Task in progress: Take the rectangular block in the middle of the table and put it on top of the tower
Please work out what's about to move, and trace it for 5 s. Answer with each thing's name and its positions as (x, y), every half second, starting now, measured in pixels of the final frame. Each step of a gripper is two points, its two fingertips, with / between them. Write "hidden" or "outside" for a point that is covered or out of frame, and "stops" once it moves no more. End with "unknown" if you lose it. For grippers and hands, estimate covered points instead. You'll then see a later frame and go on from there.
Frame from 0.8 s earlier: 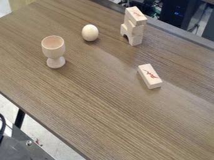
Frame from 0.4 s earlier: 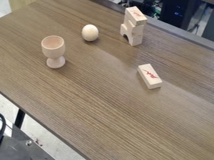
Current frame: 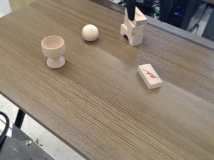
rectangular wooden block with red writing: (149, 76) (149, 76) (149, 76) (149, 76) (149, 76) (153, 76) (155, 75) (176, 45) (182, 22) (167, 9) (154, 3)
black robot gripper: (131, 20)/(163, 21) (135, 39)/(165, 39) (138, 58)/(167, 58) (141, 75)/(169, 73) (140, 80)/(168, 78) (144, 81)/(168, 80) (146, 80)/(164, 79) (166, 51)/(186, 48) (172, 28)/(192, 24) (158, 15)/(176, 10) (146, 8)/(163, 3)

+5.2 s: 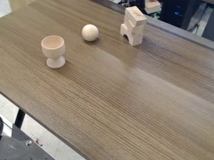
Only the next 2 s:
rectangular wooden block with red writing: (150, 4) (147, 5) (145, 6) (143, 6) (141, 7)
black robot gripper: (142, 9)/(159, 4) (140, 11)/(156, 6) (138, 12)/(154, 7) (137, 12)/(152, 7) (135, 12)/(150, 7)

